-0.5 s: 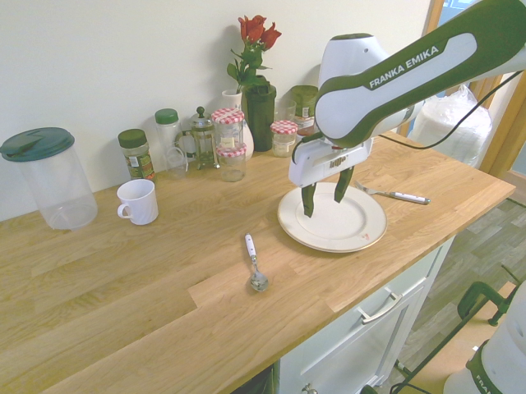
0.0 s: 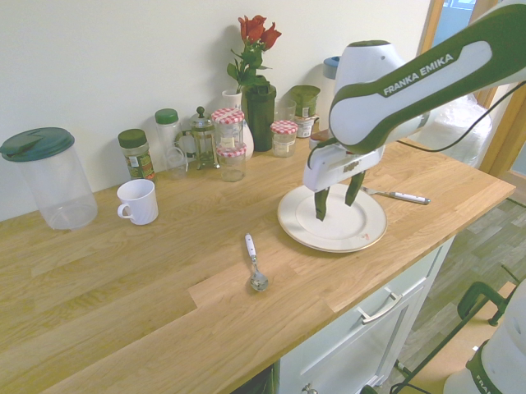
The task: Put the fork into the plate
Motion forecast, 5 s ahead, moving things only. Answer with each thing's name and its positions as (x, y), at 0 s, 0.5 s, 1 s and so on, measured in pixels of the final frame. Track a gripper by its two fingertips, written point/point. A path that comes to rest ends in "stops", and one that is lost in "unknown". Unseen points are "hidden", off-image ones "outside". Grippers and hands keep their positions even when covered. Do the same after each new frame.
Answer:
fork with white handle: (394, 195) (394, 195) (394, 195) (394, 195) (394, 195) (394, 195) (394, 195) (394, 195) (394, 194) (399, 186) (388, 182)
robot gripper: (321, 220)/(348, 205) (363, 205)/(385, 191) (404, 191)/(422, 176) (405, 194)/(420, 179) (399, 199)/(413, 185) (395, 202)/(408, 189) (394, 203)/(404, 192) (394, 201)/(402, 194) (394, 199)/(399, 195) (401, 189)/(404, 185) (389, 185)/(393, 181)

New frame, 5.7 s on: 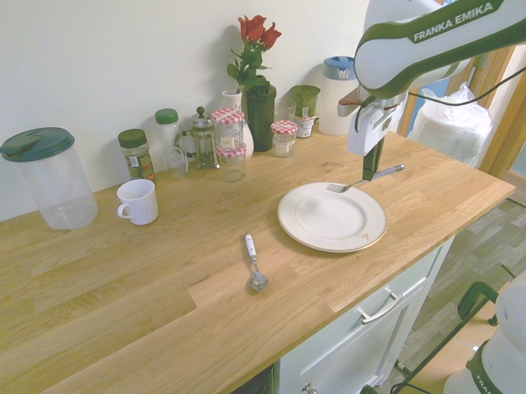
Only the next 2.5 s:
fork with white handle: (367, 179) (359, 188) (352, 197) (341, 198) stops
robot gripper: (367, 181)/(372, 176) (361, 190)/(365, 186) (354, 200)/(359, 195) (343, 203)/(348, 198) (340, 206)/(345, 201) (339, 207)/(346, 199)

